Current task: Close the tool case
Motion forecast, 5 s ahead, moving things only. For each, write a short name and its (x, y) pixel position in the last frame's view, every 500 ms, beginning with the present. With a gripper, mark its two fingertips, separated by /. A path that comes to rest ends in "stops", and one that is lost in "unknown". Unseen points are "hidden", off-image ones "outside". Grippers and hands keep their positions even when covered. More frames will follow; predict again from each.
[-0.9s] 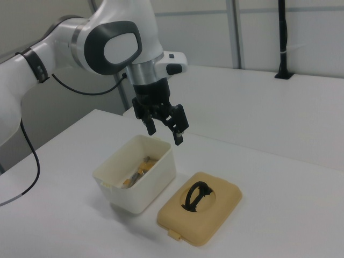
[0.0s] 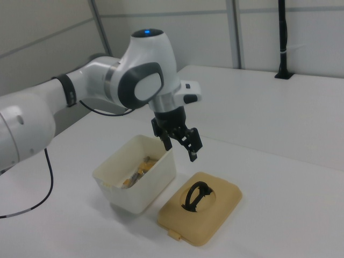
tan lid with black handle: (199, 207) (199, 207) (199, 207) (199, 207) (200, 202) (201, 196) (197, 186) (184, 170) (157, 160) (145, 158) (138, 159)
gripper: (193, 159)/(171, 150) (200, 173)/(178, 164) (202, 186)/(182, 177) (202, 193)/(188, 186) (197, 191)/(194, 190) (200, 184)/(198, 183) (198, 168)/(195, 167) (182, 153)/(180, 151) (155, 143)/(153, 142) (142, 141)/(140, 140) (135, 144)/(133, 143)

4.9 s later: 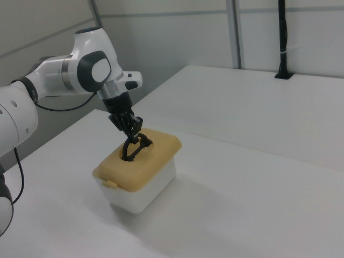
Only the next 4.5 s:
tan lid with black handle: (138, 159) (135, 159) (133, 159) stops
gripper: (137, 143)/(134, 142) (132, 145)/(130, 144) (130, 144)/(128, 144) (135, 144)/(125, 142) (137, 139)/(120, 135) (137, 132)/(118, 126) (155, 133)/(134, 126) (165, 141)/(144, 133) (169, 141)/(148, 133) (172, 141)/(151, 132)

